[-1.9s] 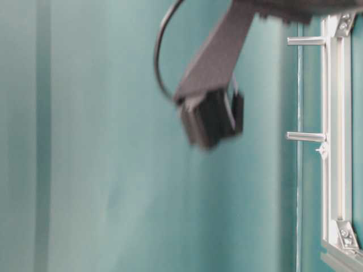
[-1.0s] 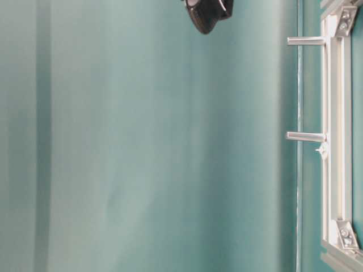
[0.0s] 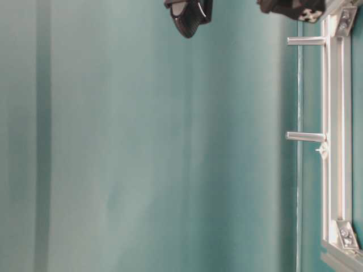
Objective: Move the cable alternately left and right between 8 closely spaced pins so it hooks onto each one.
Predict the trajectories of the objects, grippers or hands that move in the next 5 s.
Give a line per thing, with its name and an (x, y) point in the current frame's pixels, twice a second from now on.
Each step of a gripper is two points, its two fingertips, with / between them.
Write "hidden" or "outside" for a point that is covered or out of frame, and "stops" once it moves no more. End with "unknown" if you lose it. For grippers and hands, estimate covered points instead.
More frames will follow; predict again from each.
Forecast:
robot's right gripper: outside outside outside (342, 39)/(345, 23) (335, 96)/(339, 80) outside outside outside outside outside outside

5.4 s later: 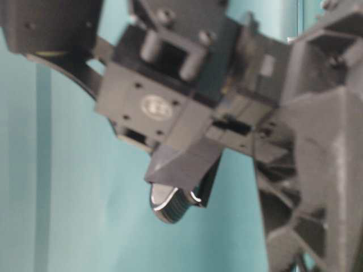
robot's right gripper: outside outside outside outside outside outside (361, 215)/outside (329, 247)/(335, 230) (329, 270)/(336, 253) outside outside

